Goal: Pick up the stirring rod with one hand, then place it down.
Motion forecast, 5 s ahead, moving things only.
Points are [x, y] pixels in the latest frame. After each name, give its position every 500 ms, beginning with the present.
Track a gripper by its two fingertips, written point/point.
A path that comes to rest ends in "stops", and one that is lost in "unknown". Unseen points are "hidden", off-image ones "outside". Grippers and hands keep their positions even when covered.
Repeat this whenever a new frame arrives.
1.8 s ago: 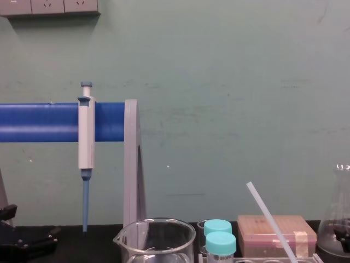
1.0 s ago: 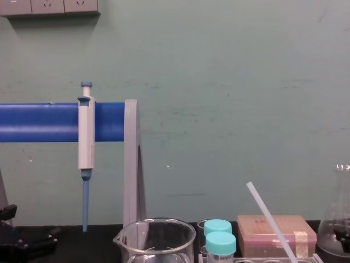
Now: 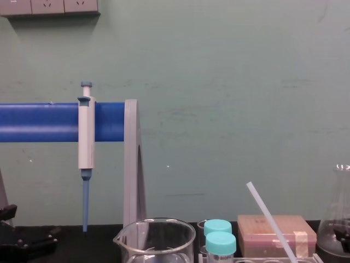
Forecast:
white translucent stirring rod: [291, 257] [291, 257] [291, 257] [291, 257] [291, 257] [291, 257] [291, 257] [294, 256] [294, 238] [297, 216] [305, 154]
right black gripper: [336, 232]/[349, 220] [324, 202]/[348, 187] [297, 199]/[325, 180] [267, 218]/[294, 196] [249, 231]/[276, 207] [246, 231]/[271, 209] [251, 226]/[267, 211] [259, 222]/[264, 216] [263, 199]/[267, 195] [272, 172]/[276, 168] [287, 113]/[291, 109]

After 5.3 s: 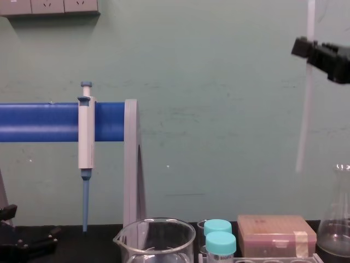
white translucent stirring rod: [308, 83] [308, 80] [308, 76] [308, 73] [308, 74] [308, 81] [309, 112] [310, 144] [309, 174] [305, 202] [303, 229]
right black gripper: [294, 47]/[299, 43] [294, 45]/[299, 41] [293, 42]/[299, 38] [293, 40]/[299, 36] [293, 41]/[298, 37] [292, 47]/[298, 43] [292, 75]/[296, 71] [291, 103]/[295, 99] [288, 131]/[292, 127] [283, 158]/[287, 154] [279, 186]/[283, 182]

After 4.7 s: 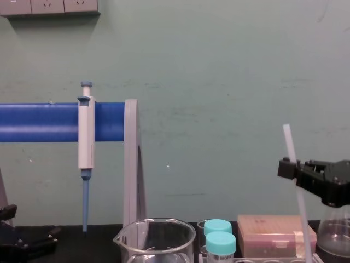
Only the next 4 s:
white translucent stirring rod: [303, 213] [303, 240] [302, 252] [299, 255] [292, 257] stops
right black gripper: [281, 169]/[284, 165] [278, 198]/[282, 194] [276, 211]/[281, 206] [274, 213]/[281, 206] [267, 216]/[284, 202] [303, 196]/[324, 182] [335, 202]/[349, 191] [341, 222]/[349, 212] [340, 221]/[349, 212]

